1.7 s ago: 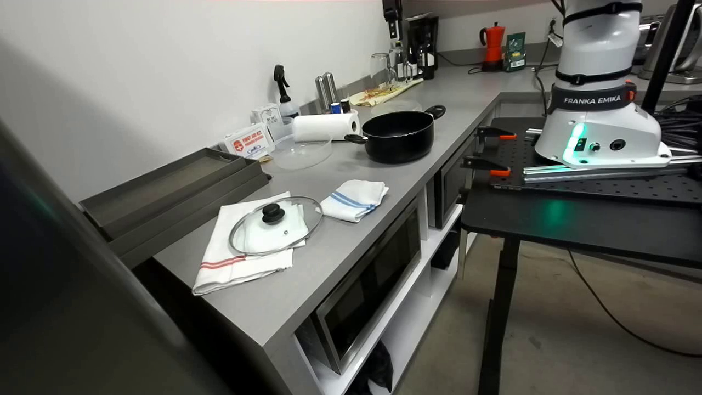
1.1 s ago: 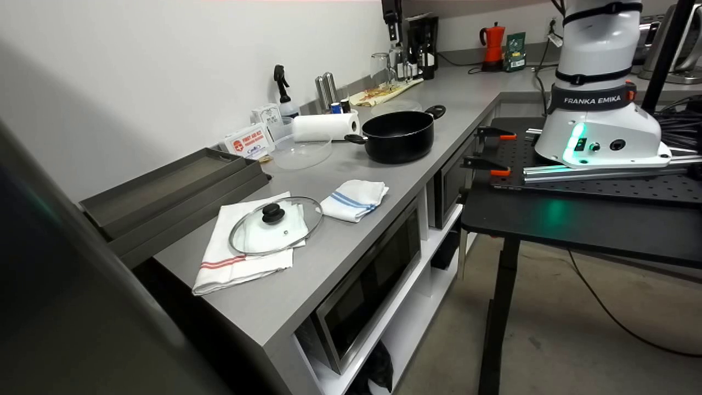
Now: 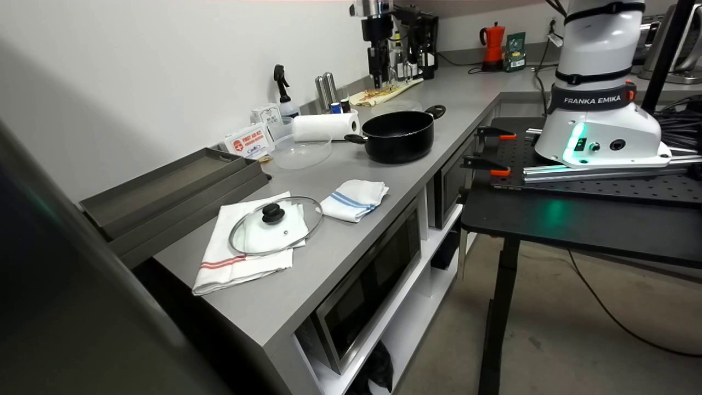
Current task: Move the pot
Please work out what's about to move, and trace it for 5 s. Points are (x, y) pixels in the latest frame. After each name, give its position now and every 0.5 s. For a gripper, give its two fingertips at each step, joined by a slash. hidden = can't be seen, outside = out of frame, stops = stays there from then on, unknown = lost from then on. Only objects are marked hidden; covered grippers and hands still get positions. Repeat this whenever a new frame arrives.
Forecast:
black pot: (397, 135) (397, 135) (397, 135) (397, 135) (397, 135) (397, 135) (396, 135) (391, 135) (388, 137) (380, 142) (368, 147)
gripper: (384, 81)/(378, 90) (381, 97)/(375, 107) (381, 109)/(375, 120) (382, 122)/(375, 133) (385, 130)/(377, 140) (386, 135)/(379, 144) (383, 142)/(380, 146) (380, 144)/(380, 144) (378, 144)/(378, 145) (372, 150)/(372, 150) (366, 157)/(366, 158)

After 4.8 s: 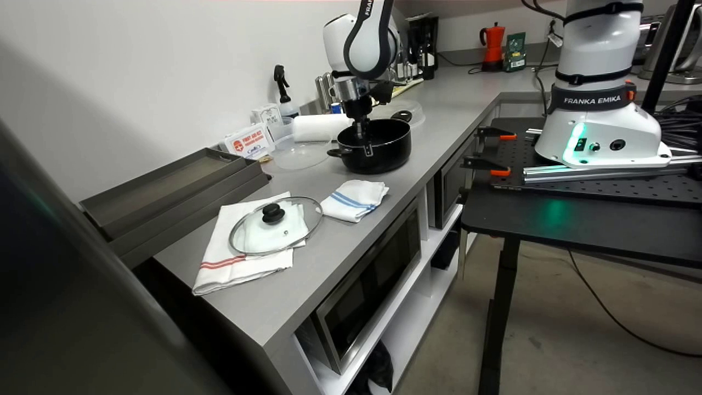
black pot: (374, 145) (359, 149) (343, 155) (330, 161) (319, 165) (310, 166) (300, 165) (299, 164) (298, 163) stops
clear plastic bowl: (301, 150) (301, 150) (301, 150) (300, 150) (299, 149) (299, 147) (304, 144) (310, 142) stops
gripper: (369, 155)/(369, 155) (360, 161)/(360, 162) (345, 168)/(345, 169) (333, 174)/(333, 175) (322, 179)/(323, 180) (315, 178)/(315, 179) (303, 176)/(303, 177) (302, 176)/(302, 177) (297, 175)/(297, 175) stops

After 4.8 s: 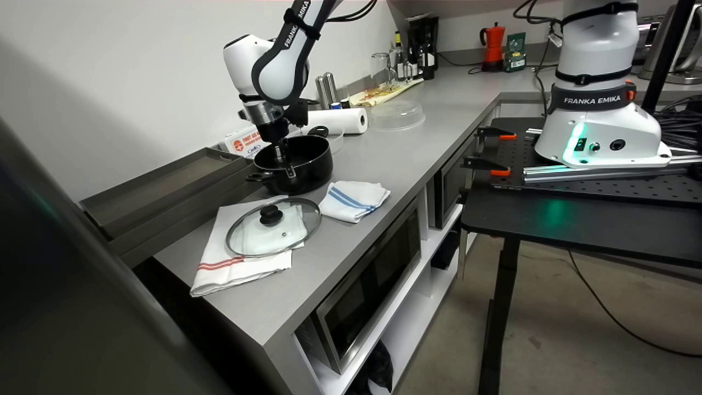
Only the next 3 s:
gripper: (292, 175)/(292, 176) (289, 170)/(288, 174) (284, 160)/(283, 173) (282, 153)/(279, 168) (290, 134)/(284, 149) (328, 119)/(319, 132) (369, 110)/(358, 121)

